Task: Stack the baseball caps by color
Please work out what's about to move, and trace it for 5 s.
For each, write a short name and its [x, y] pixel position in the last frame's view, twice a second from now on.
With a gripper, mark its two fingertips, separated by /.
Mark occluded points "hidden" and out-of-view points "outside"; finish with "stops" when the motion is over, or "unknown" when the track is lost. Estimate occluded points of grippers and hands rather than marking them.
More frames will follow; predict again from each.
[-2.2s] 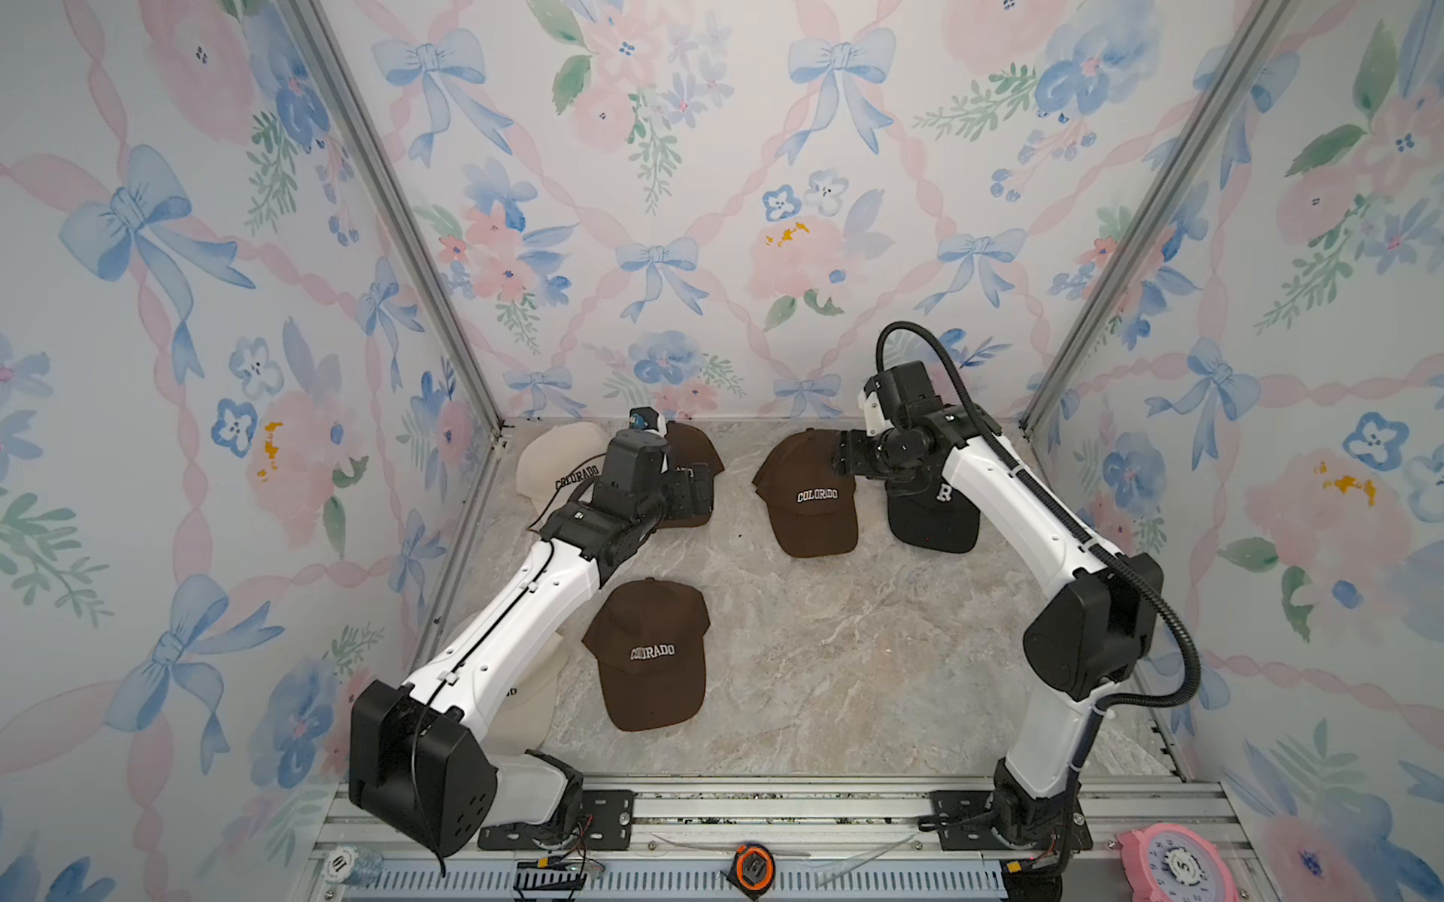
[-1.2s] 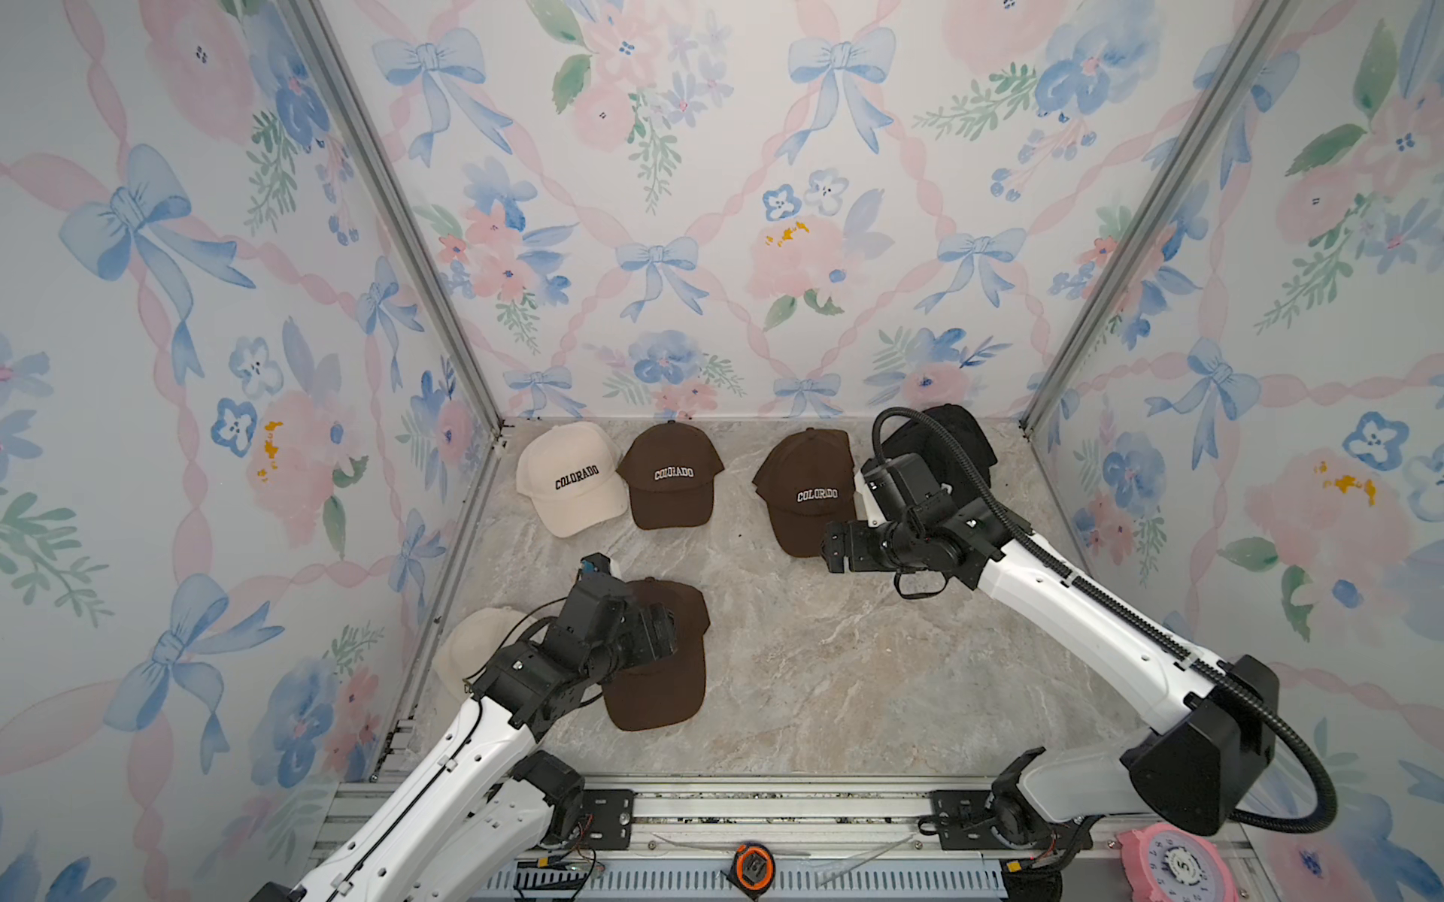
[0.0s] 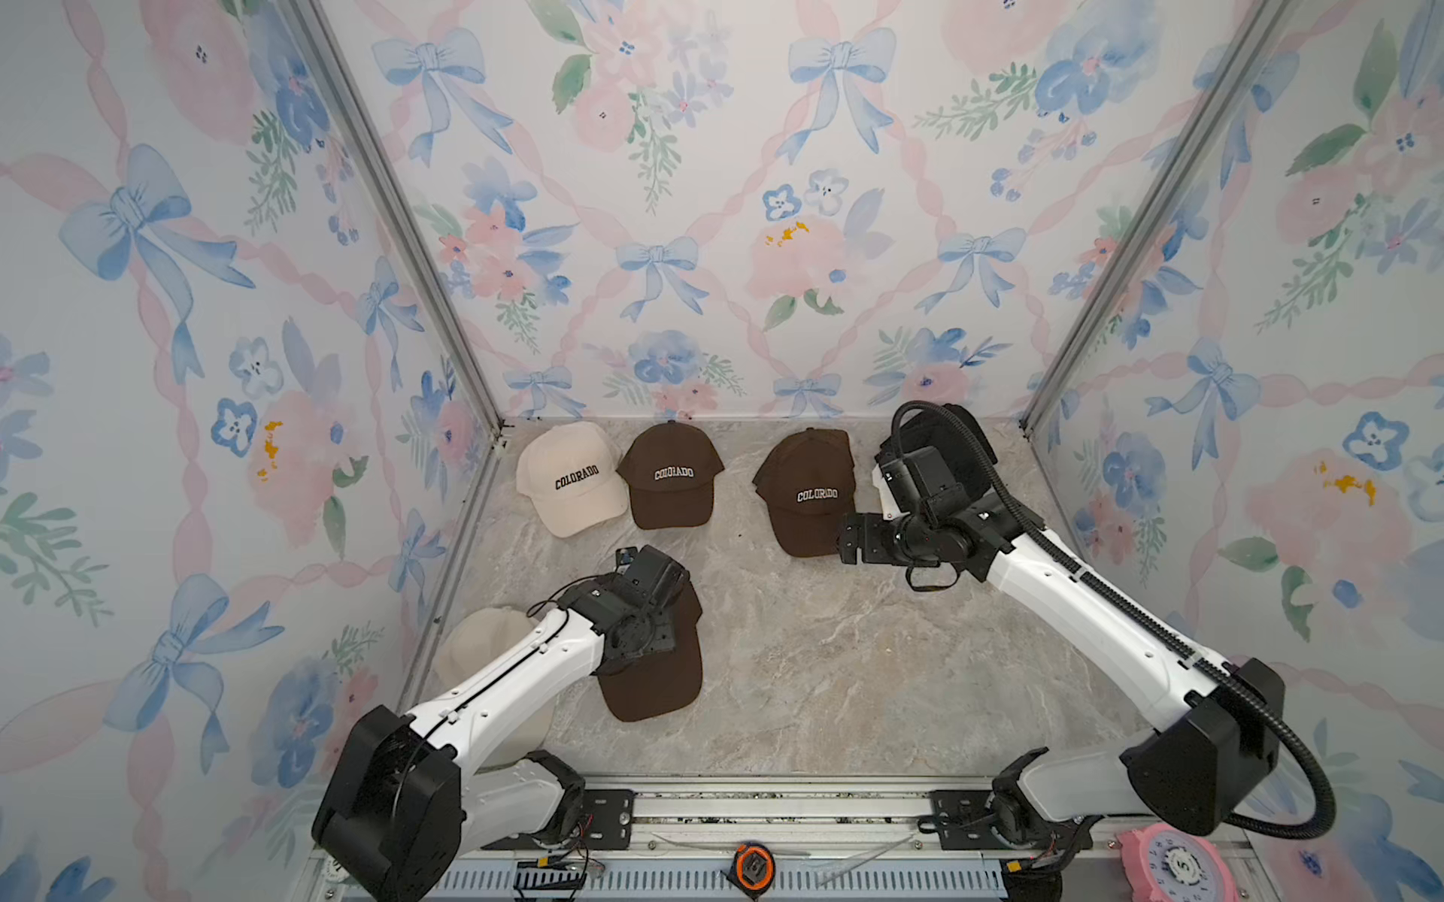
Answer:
brown Colorado cap: [645, 643] [652, 625] [699, 571] [762, 539] [808, 525] [817, 515] stops
robot's left gripper: [630, 637]/[662, 631] [654, 618]/[655, 618] [697, 559]/[699, 559] [764, 534]/[765, 534] [815, 530]/[817, 530] [830, 513]/[831, 513] stops
robot's right gripper: [837, 542]/[893, 545] [834, 527]/[888, 531] [851, 513]/[904, 522] [914, 500]/[969, 517] [953, 522]/[1010, 543] [976, 531]/[1035, 556] [974, 535]/[1033, 559] [974, 532]/[1032, 557] [974, 530]/[1032, 554] [975, 520]/[1033, 545] [976, 517]/[1035, 542]

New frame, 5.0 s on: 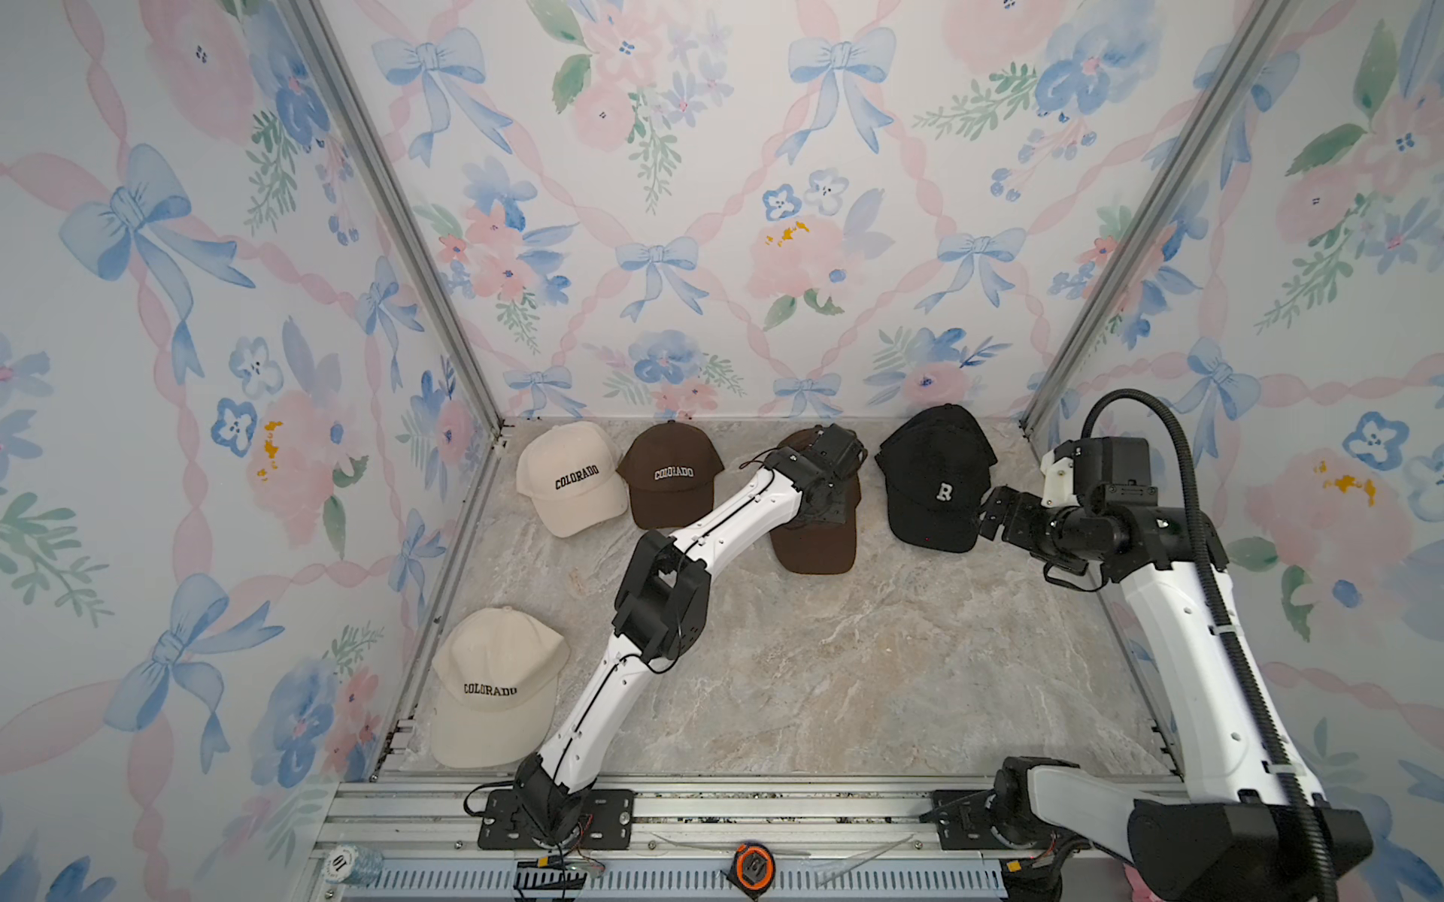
robot's left gripper: [822, 510]/[823, 510] [807, 509]/[834, 512] [814, 509]/[823, 510] [814, 509]/[815, 509] [813, 503]/[814, 504] [810, 501]/[811, 501] [801, 501]/[821, 507] [789, 485]/[832, 497] [719, 441]/[768, 443] [630, 480]/[680, 471] [617, 488]/[664, 475]
robot's right gripper: [976, 517]/[1035, 542] [972, 513]/[1030, 538] [962, 510]/[1019, 535] [958, 505]/[1015, 531] [946, 500]/[1003, 524] [944, 494]/[1002, 518] [944, 492]/[1002, 516] [943, 492]/[1002, 516] [909, 483]/[966, 501] [840, 454]/[895, 465] [788, 429]/[841, 433]

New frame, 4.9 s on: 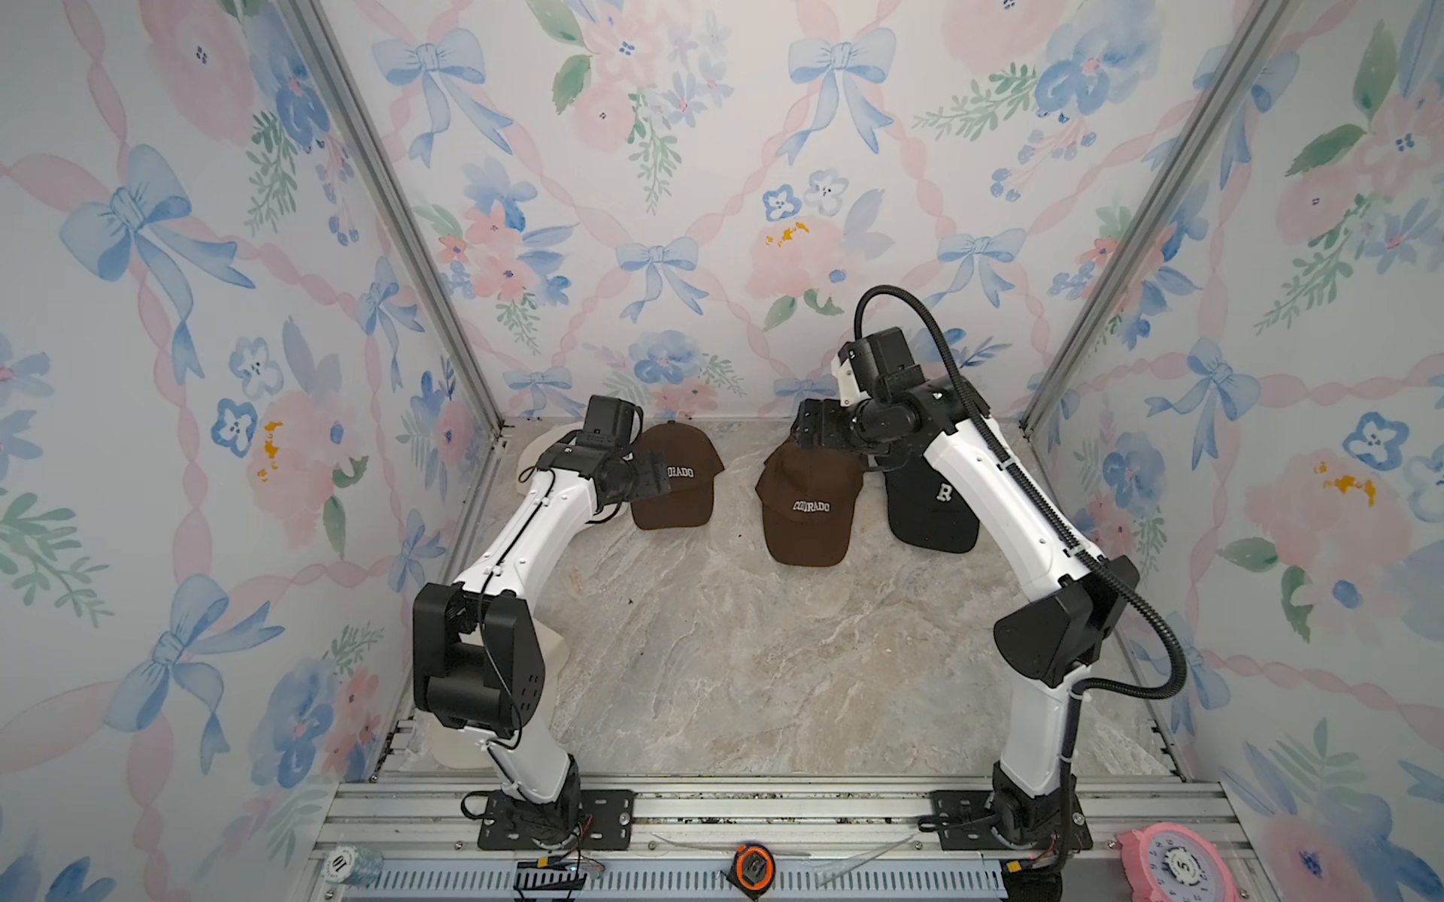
brown Colorado cap: [672, 474] [672, 474] [672, 474] [674, 467] [690, 466] [706, 462] [742, 512] [763, 528] [783, 516] [803, 516] [810, 516]
robot's left gripper: [615, 490]/[663, 477] [632, 483]/[673, 471] [651, 468]/[683, 459] [674, 460]/[675, 460] [688, 457]/[689, 457] [699, 452]/[700, 452] [733, 505]/[734, 505] [755, 522]/[756, 522] [779, 512]/[780, 512] [800, 513]/[801, 513] [808, 512]/[809, 512]
robot's right gripper: [792, 433]/[845, 437] [792, 432]/[845, 436] [814, 421]/[867, 428] [829, 422]/[883, 431] [837, 445]/[891, 452] [872, 473]/[930, 484] [883, 513]/[943, 523] [899, 517]/[961, 528] [925, 510]/[987, 526] [951, 513]/[1012, 533] [967, 513]/[1028, 536]

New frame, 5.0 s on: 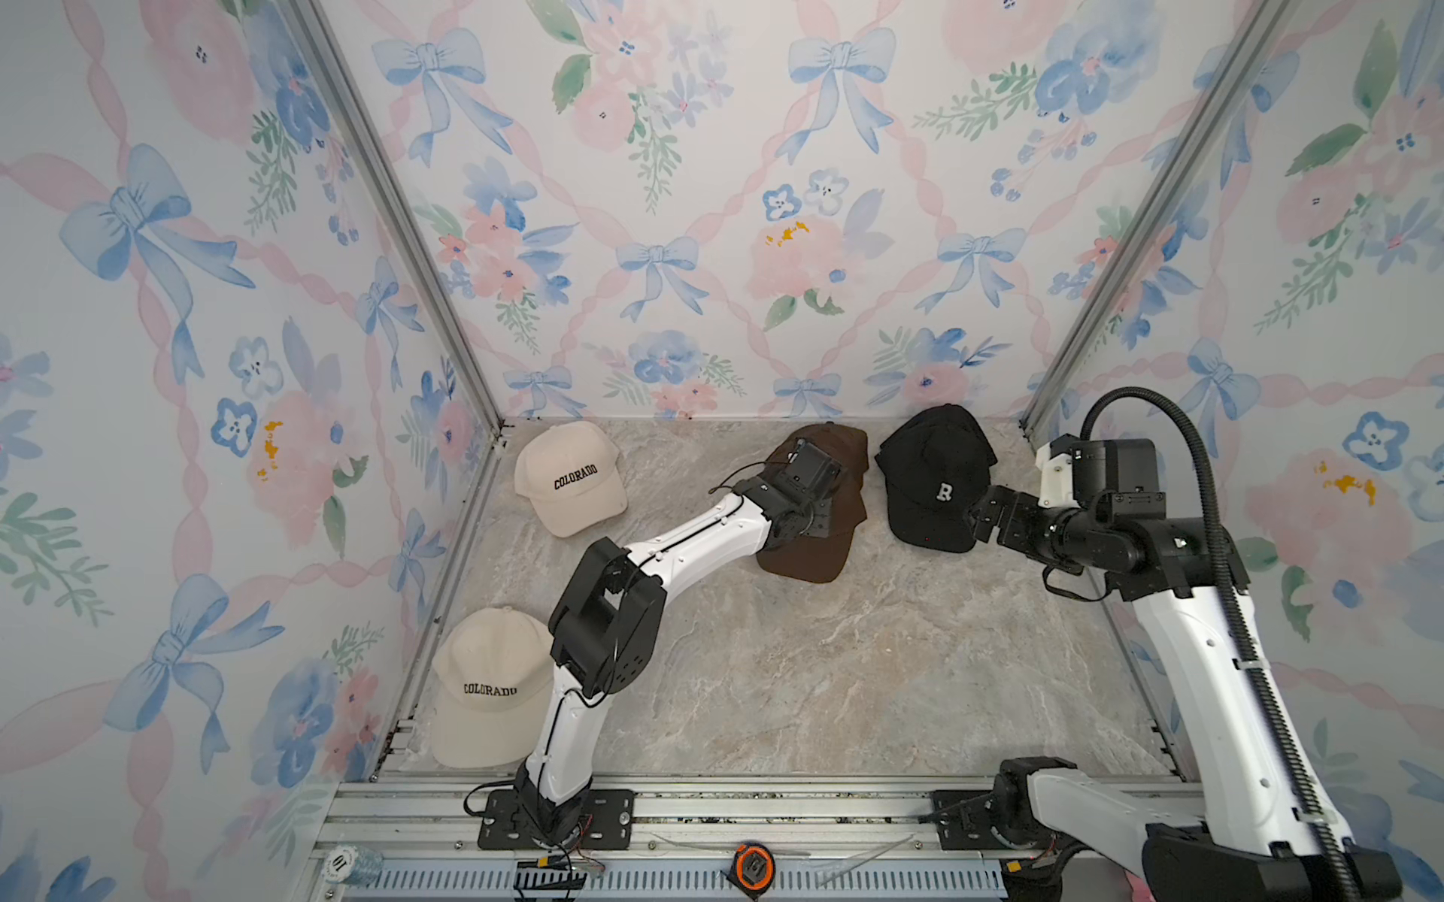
robot's left gripper: [808, 512]/[809, 512] [813, 513]/[814, 513] [799, 516]/[831, 518] [783, 494]/[837, 498] [687, 479]/[744, 471] [583, 503]/[639, 480] [551, 506]/[600, 479] [547, 475]/[590, 452] [555, 467]/[586, 449] [573, 473]/[578, 470] [579, 475]/[579, 474]
robot's right gripper: [967, 513]/[1028, 536] [975, 519]/[1036, 542] [974, 519]/[1034, 542] [965, 509]/[1023, 532] [888, 457]/[941, 470] [786, 420]/[835, 425] [759, 433]/[807, 438] [772, 456]/[821, 460] [799, 451]/[849, 457] [809, 446]/[861, 452] [818, 458]/[870, 464]

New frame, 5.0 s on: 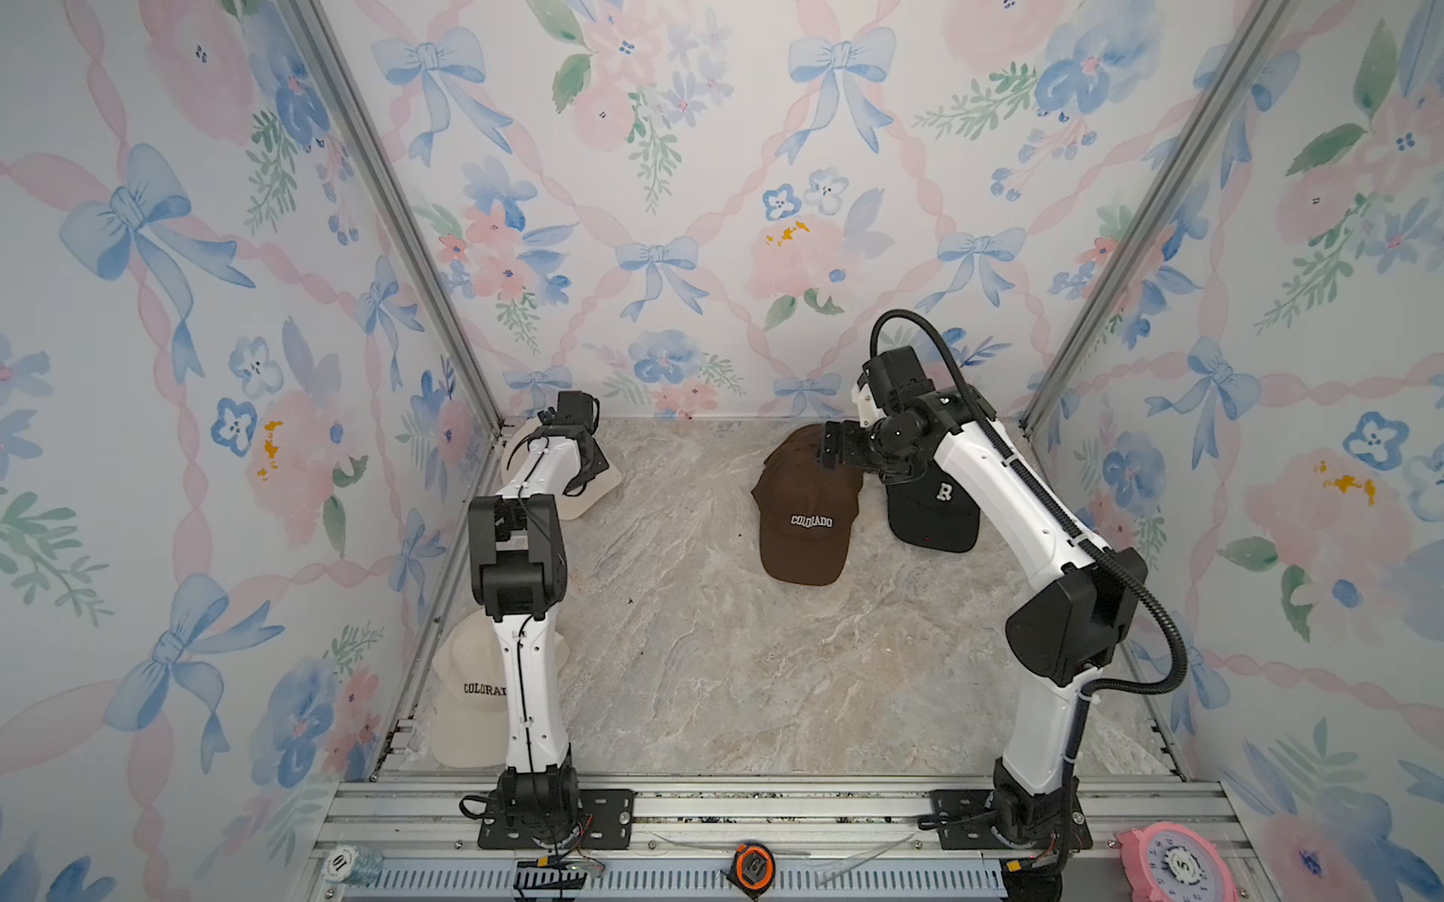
cream Colorado cap: [562, 467] [564, 467] [564, 465] [564, 467] [598, 474] [645, 489] [660, 497] stops
robot's left gripper: [579, 475]/[579, 474] [524, 415]/[558, 394] [512, 429]/[546, 404] [531, 437]/[561, 414] [570, 453]/[594, 437] [619, 453]/[646, 440] [650, 455]/[681, 444] [616, 511]/[656, 492] [546, 617]/[580, 578] [512, 672]/[537, 624] [522, 663]/[543, 627]
robot's right gripper: [818, 458]/[870, 464] [817, 455]/[869, 462] [828, 465]/[879, 475] [834, 459]/[883, 471] [838, 472]/[888, 485] [856, 479]/[906, 493] [887, 492]/[939, 508] [884, 498]/[934, 513] [852, 503]/[900, 514] [849, 498]/[896, 510] [843, 489]/[889, 501]

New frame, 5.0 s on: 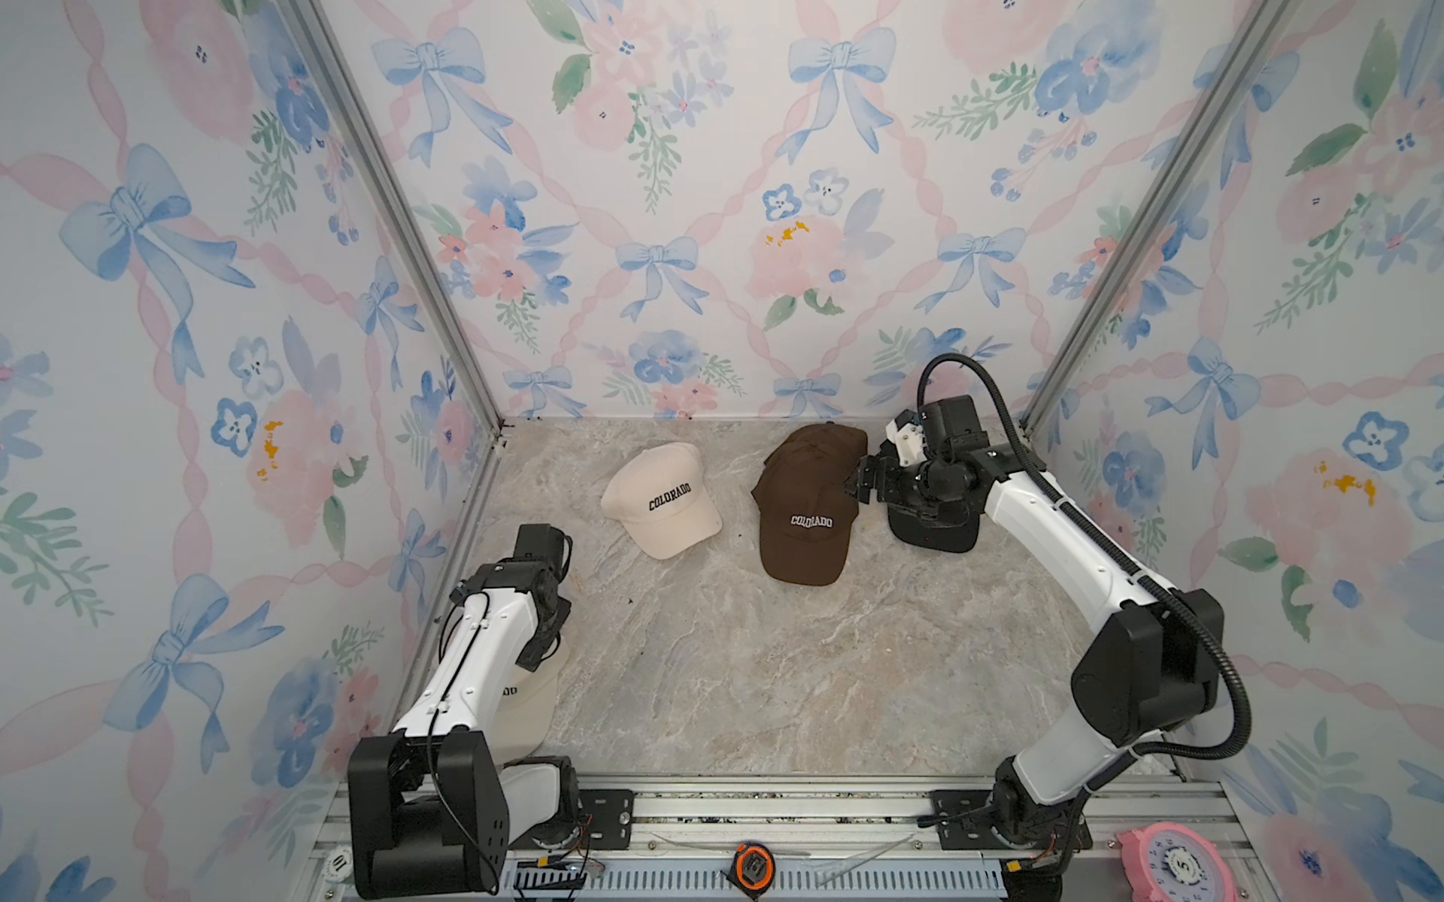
cream Colorado cap: [494, 686] [533, 656] [591, 602] [597, 596] [598, 595] [598, 595] [598, 595] [598, 595] [598, 596] [591, 599] [607, 596]
robot's left gripper: [524, 660]/[542, 630] [566, 611]/[567, 610] [621, 559]/[622, 559] [577, 567]/[600, 524] [509, 612]/[525, 568] [519, 590]/[535, 558] [540, 609]/[553, 584] [541, 641]/[554, 609] [544, 666]/[560, 630] [542, 674]/[559, 640] [537, 675]/[552, 641]
robot's right gripper: [843, 489]/[888, 501] [838, 476]/[883, 488] [774, 523]/[817, 521] [738, 564]/[787, 549] [658, 570]/[708, 551] [665, 581]/[716, 559] [660, 568]/[711, 546] [610, 560]/[648, 546] [576, 598]/[616, 579] [581, 587]/[611, 573] [605, 579]/[607, 578]

